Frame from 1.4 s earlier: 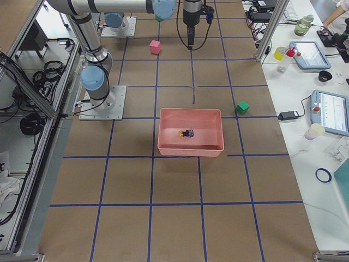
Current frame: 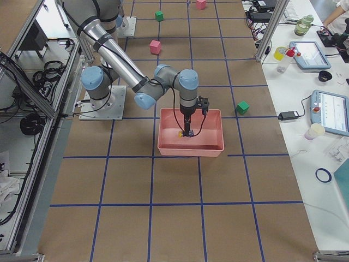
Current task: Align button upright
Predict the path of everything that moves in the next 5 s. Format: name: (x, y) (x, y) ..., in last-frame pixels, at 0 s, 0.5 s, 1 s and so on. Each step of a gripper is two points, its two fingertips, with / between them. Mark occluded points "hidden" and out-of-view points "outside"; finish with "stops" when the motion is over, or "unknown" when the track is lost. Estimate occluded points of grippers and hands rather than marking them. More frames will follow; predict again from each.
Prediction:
black push button with yellow cap: (187, 134) (187, 134) (187, 134) (187, 134) (187, 134) (187, 134) (186, 133) (186, 132) (186, 131) (190, 128) (194, 124)
robot's right gripper: (188, 118)/(187, 131) (187, 120)/(187, 133) (189, 122)/(191, 136) (190, 123)/(194, 137) (189, 123)/(193, 137) (188, 123)/(192, 137) (188, 123)/(191, 137) (186, 124)/(189, 137) (184, 126)/(186, 136) (185, 128)/(186, 135) (189, 126)/(190, 133)

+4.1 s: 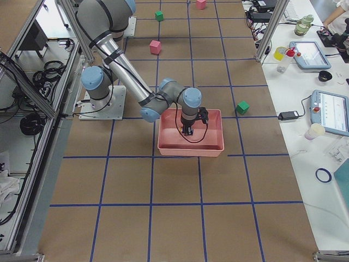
black push button with yellow cap: (187, 130) (191, 126) (196, 123) (200, 103) (201, 78) (196, 65) (190, 52) (189, 53) stops
robot's right gripper: (185, 128)/(186, 135) (185, 128)/(187, 135) (192, 124)/(194, 130) (200, 101)/(202, 107) (203, 70)/(205, 75) (197, 50)/(200, 54) (189, 48)/(192, 52) (188, 52)/(191, 56) (187, 52)/(190, 56) (186, 46)/(192, 53) (188, 39)/(194, 48)

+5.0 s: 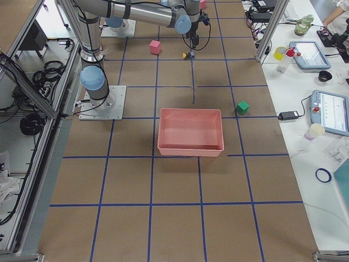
robot's left gripper: outside outside/(190, 4) (189, 14)/(192, 20) (189, 27)/(192, 32) (186, 37)/(190, 42) (183, 45)/(187, 52) (181, 52)/(186, 58) (181, 56)/(184, 60) (184, 56)/(184, 56) (182, 56)/(184, 58) (183, 51)/(188, 57)
robot's right gripper: (188, 39)/(194, 48) (184, 30)/(187, 41) (185, 26)/(185, 36) (186, 27)/(185, 37) (186, 27)/(186, 37) (196, 27)/(198, 38) stops

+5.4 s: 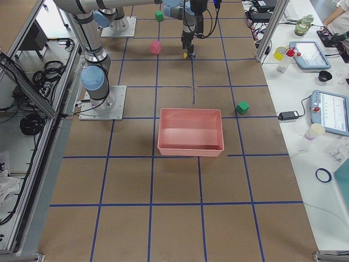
black push button with yellow cap: (190, 55) (190, 55) (190, 55) (191, 56) (190, 59) (191, 59) (191, 56) (190, 49) (189, 43) (191, 39) (193, 38)
robot's left gripper: (185, 49)/(190, 56) (184, 50)/(189, 58) (183, 54)/(187, 59) (185, 56)/(186, 57) (185, 56)/(186, 56) (183, 52)/(187, 57) (184, 53)/(187, 57) (185, 54)/(186, 54) (188, 40)/(188, 40) (192, 29)/(192, 29) (196, 29)/(196, 30)

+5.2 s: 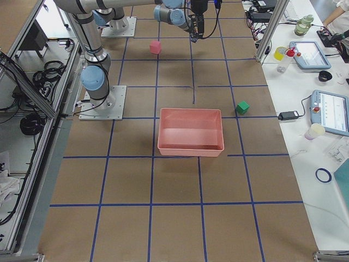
black push button with yellow cap: (194, 37) (194, 37) (194, 38) (194, 40) (194, 41) (195, 42) (195, 43) (195, 43) stops
robot's left gripper: (196, 30)/(196, 31) (194, 31)/(194, 31) (193, 33)/(193, 34) (193, 36)/(193, 36) (193, 35)/(193, 35) (194, 35)/(194, 35) (194, 37)/(194, 37) (194, 38)/(194, 38) (194, 38)/(194, 38) (191, 35)/(194, 43) (188, 34)/(192, 47)

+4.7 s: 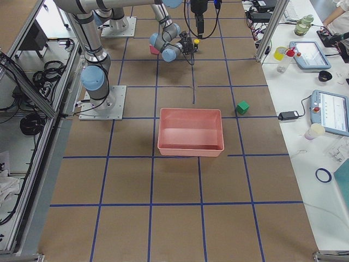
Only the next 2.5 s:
robot's left gripper: (190, 34)/(194, 45) (187, 35)/(190, 48) (182, 32)/(184, 45) (181, 22)/(182, 35) (186, 2)/(187, 14) outside

